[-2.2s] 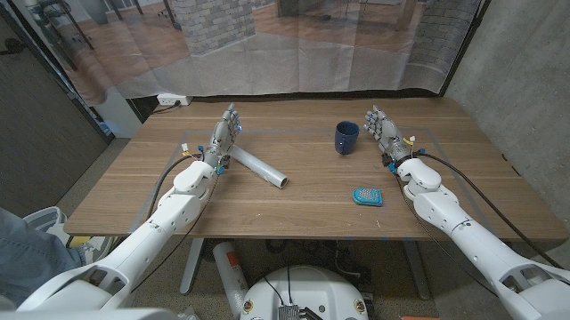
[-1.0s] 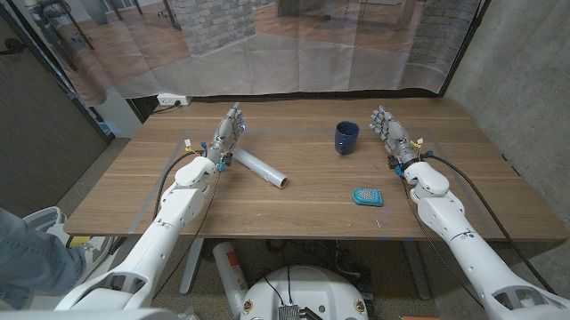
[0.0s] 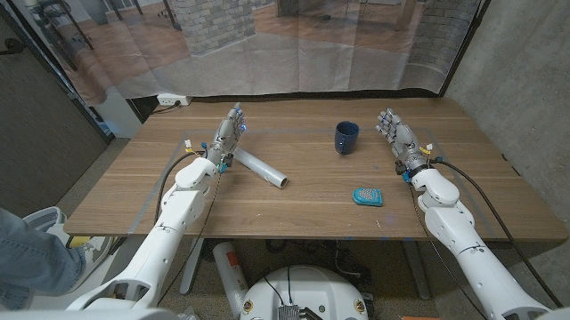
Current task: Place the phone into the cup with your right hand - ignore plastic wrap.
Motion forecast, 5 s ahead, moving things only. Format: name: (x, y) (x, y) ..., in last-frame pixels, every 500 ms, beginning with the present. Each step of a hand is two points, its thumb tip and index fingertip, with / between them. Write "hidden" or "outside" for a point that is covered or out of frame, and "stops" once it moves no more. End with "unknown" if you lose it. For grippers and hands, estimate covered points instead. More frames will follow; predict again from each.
right robot hand: (394, 116)/(388, 108) (395, 116)/(390, 108) (398, 117)/(393, 109) (403, 119)/(397, 111) (406, 121)/(401, 112) (410, 123)/(404, 114) (411, 125)/(403, 115) (412, 127)/(403, 118) (414, 131)/(404, 121) (415, 134)/(405, 125) (414, 137)/(404, 128)

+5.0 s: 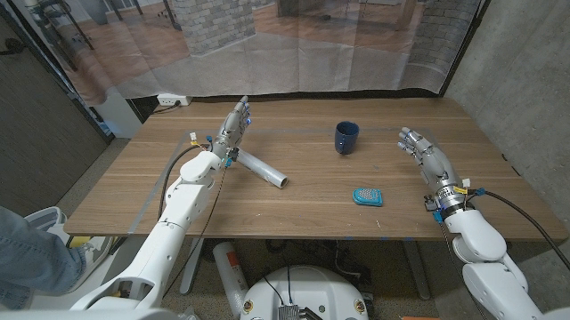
right robot hand: (414, 137)/(404, 128) (411, 140)/(403, 131) (405, 141)/(400, 132) (398, 144)/(394, 135) (391, 148)/(389, 139) (386, 153)/(386, 141) (380, 158)/(382, 144) (372, 163)/(376, 146) (366, 166)/(370, 146) (362, 171)/(367, 149) (359, 176)/(365, 151)

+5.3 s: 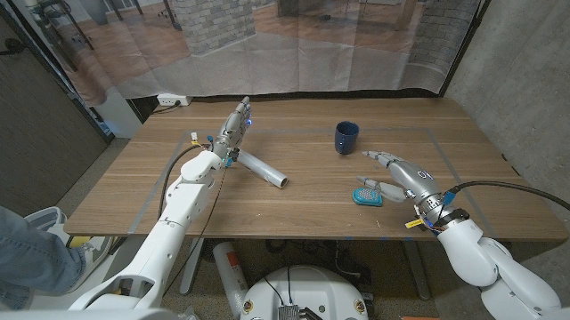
right robot hand: (357, 179)/(363, 153) (357, 184)/(362, 156) (356, 189)/(359, 159) (355, 193)/(357, 161) (357, 197)/(358, 163) (359, 200)/(360, 165) (362, 203)/(361, 170) (364, 204)/(363, 172) (365, 207)/(364, 175) (365, 208)/(364, 179) (365, 209)/(364, 183)

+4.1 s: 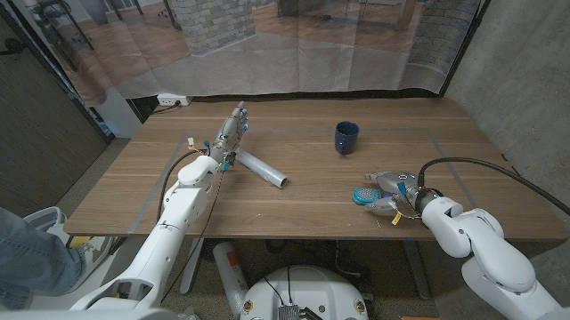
teal toy phone: (367, 196) (367, 196) (367, 196) (367, 196) (367, 196) (368, 194) (370, 190) (371, 182) (371, 172) (371, 164) (370, 156)
right robot hand: (365, 207)/(364, 176) (365, 208)/(364, 180) (365, 209)/(364, 184) (366, 208)/(366, 186) (366, 207)/(367, 186) (368, 205)/(369, 184) (370, 200)/(371, 180) (371, 192)/(372, 172) (371, 182)/(373, 162) (372, 175)/(373, 154) (371, 166)/(372, 146)

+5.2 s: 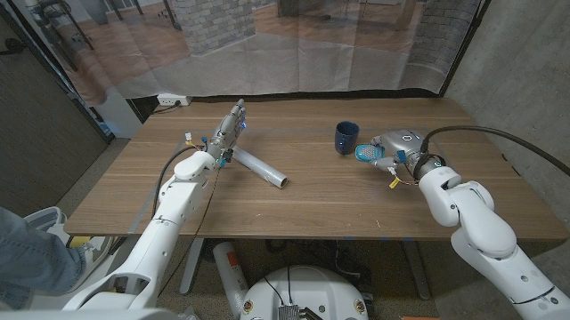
teal toy phone: (370, 153) (367, 145) (364, 137) (362, 129) (360, 125) (357, 122) stops
right robot hand: (370, 162)/(371, 143) (368, 154)/(368, 135) (366, 146)/(366, 127) (364, 138)/(365, 120) (362, 133)/(362, 116) (360, 130)/(360, 113) (359, 127)/(359, 110) (358, 126)/(358, 110) stops

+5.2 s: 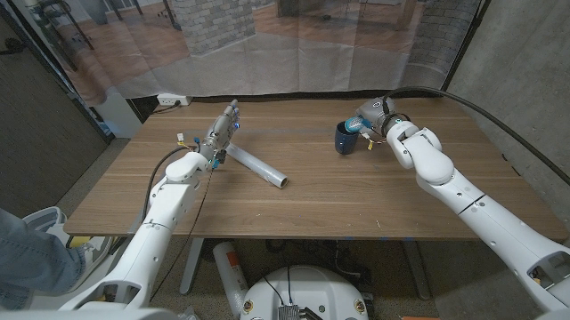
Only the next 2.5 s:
teal toy phone: (355, 124) (354, 124) (351, 123) (347, 130) (345, 137) (345, 137)
robot's right hand: (359, 123) (357, 123) (354, 121) (352, 121) (350, 120) (349, 115)

